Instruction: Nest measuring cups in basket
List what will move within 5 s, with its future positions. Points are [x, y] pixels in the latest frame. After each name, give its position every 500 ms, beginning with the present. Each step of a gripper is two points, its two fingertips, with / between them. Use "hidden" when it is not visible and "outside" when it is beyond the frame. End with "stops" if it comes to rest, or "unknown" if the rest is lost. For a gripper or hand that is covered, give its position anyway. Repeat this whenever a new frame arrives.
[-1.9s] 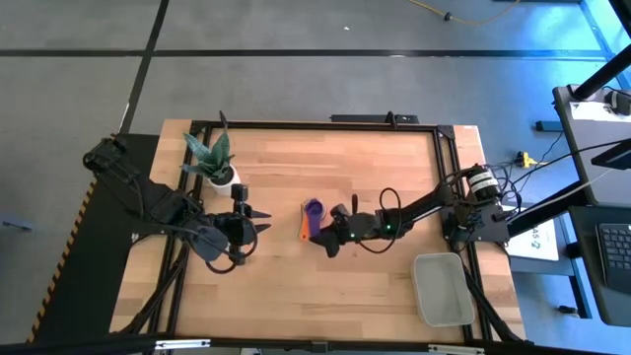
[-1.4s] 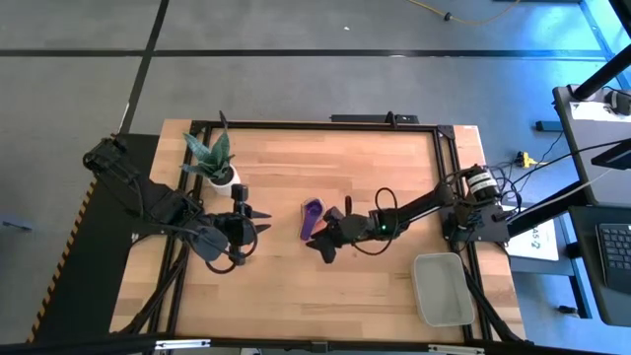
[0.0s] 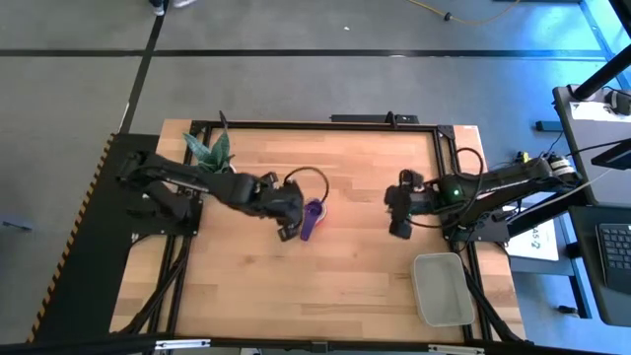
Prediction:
robot's left gripper: [292, 204]/[295, 210] [307, 209]/[310, 215] [304, 220]/[308, 226] [312, 219]/[318, 225] [306, 221]/[316, 228] [301, 220]/[312, 227] [302, 217]/[313, 225] [305, 225]/[316, 233] stops
robot's right gripper: [386, 212]/[389, 199] [403, 182]/[411, 171] [413, 175]/[421, 164] [420, 177]/[427, 165] [420, 184]/[425, 172] [422, 187]/[426, 174] stops

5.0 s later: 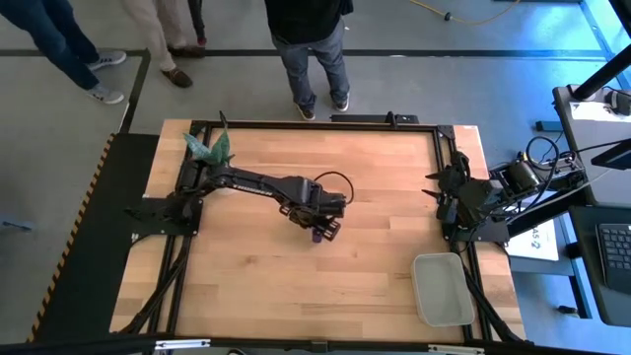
robot's left gripper: [307, 224]/[319, 231] [322, 201]/[332, 210] [316, 204]/[317, 204] [317, 212]/[317, 212] [319, 202]/[319, 202] [320, 206]/[320, 206] [343, 203]/[344, 205] [362, 224]/[362, 229] [330, 268]/[329, 275] [314, 297]/[315, 304] [321, 307]/[322, 315]
robot's right gripper: [422, 191]/[425, 178] [422, 191]/[425, 178] [422, 190]/[425, 177] [422, 190]/[425, 177] [422, 190]/[425, 177] [422, 190]/[425, 177] [414, 203]/[414, 189] [372, 198]/[371, 183] [346, 195]/[340, 179] [314, 202]/[305, 188] [314, 212]/[298, 201]

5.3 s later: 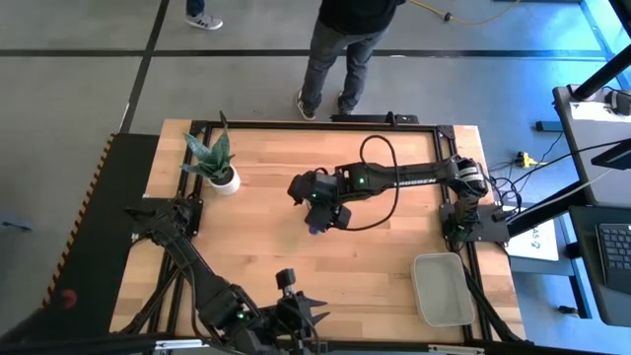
robot's left gripper: [327, 305]/[328, 312] [320, 319]/[320, 326] [283, 353]/outside outside outside stops
robot's right gripper: [314, 218]/[294, 205] [317, 217]/[299, 201] [321, 212]/[305, 196] [324, 227]/[306, 212] [325, 230]/[308, 216] [323, 228]/[305, 215] [322, 222]/[306, 210] [319, 222]/[304, 211] stops

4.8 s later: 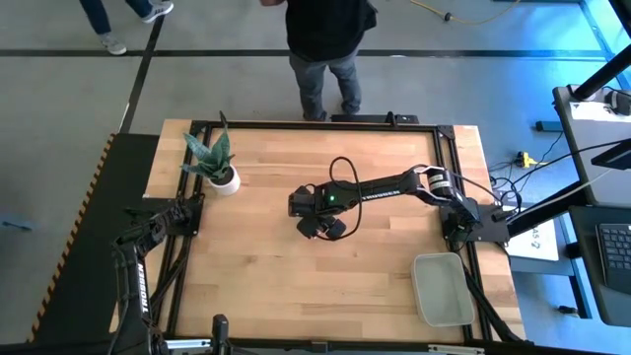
purple measuring cup: hidden hidden hidden [326, 209] [327, 207] [328, 205] [329, 203] [331, 203] [332, 203] [335, 201] [338, 200]
light gray measuring cup: hidden hidden [327, 209] [329, 209] [330, 208] [331, 206] [332, 204] [334, 204] [335, 204] [338, 202] [341, 201]
orange measuring cup: hidden hidden [328, 211] [329, 211] [330, 210] [331, 209] [333, 209] [335, 208] [336, 208] [338, 206] [341, 205]
robot's right gripper: [315, 223]/[306, 215] [315, 221]/[308, 213] [316, 221]/[308, 211] [317, 221]/[308, 206] [320, 221]/[316, 204] [317, 212]/[314, 196] [319, 214]/[317, 198] [322, 215]/[321, 199] [321, 213]/[321, 197] stops

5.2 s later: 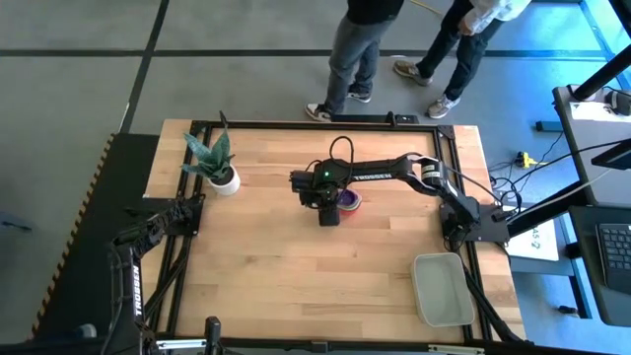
purple measuring cup: [339, 199] [344, 202] [348, 205] [353, 208] [350, 210] [347, 214] [343, 214] [345, 211] [349, 213] [359, 222] [376, 241]
light gray measuring cup: [342, 200] [347, 203] [351, 206] [355, 209] [352, 212] [349, 216] [346, 216] [347, 212] [352, 215] [362, 224] [379, 244]
orange measuring cup: [342, 204] [347, 207] [351, 209] [355, 213] [352, 215] [349, 219] [346, 219] [348, 215] [352, 218] [361, 226] [377, 246]
pink measuring cup: [342, 207] [346, 209] [350, 211] [354, 216] [351, 218] [348, 221] [345, 221] [347, 218] [351, 221] [360, 228] [376, 248]
robot's right gripper: [326, 209]/[325, 200] [328, 212]/[327, 204] [337, 214]/[336, 206] [342, 220]/[340, 212] [339, 224]/[338, 216] [334, 230]/[331, 218] [333, 230]/[329, 213] [332, 220]/[330, 213] [335, 228]/[332, 220] [348, 233]/[344, 226] [358, 230]/[357, 222]

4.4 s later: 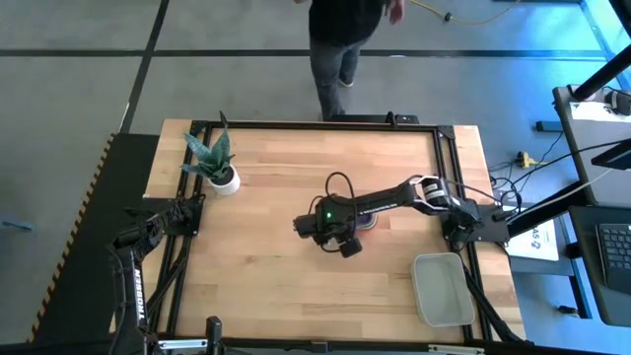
purple measuring cup: [356, 218] [373, 237] [390, 257] [407, 274] [428, 281] [445, 288] [444, 291] [443, 294] stops
light gray measuring cup: [359, 220] [376, 240] [393, 260] [410, 277] [430, 284] [447, 291] [446, 294] [445, 297] stops
orange measuring cup: [358, 222] [374, 242] [390, 262] [407, 279] [428, 286] [444, 292] [444, 295] [443, 298] stops
pink measuring cup: [357, 224] [373, 244] [389, 263] [405, 280] [426, 287] [442, 292] [442, 295] [441, 298] stops
robot's left gripper: outside [253, 353]/outside [257, 330]/[257, 336] [278, 286]/[277, 291] [308, 299]/[306, 302] [321, 283]/[320, 284] [323, 282]/[323, 283] [323, 284]/[322, 284] stops
robot's right gripper: [344, 232]/[341, 225] [355, 231]/[353, 222] [365, 239]/[367, 230] [382, 268]/[387, 259] [414, 267]/[421, 260] [424, 269]/[431, 264] [425, 271]/[433, 267] [425, 275]/[433, 271] stops

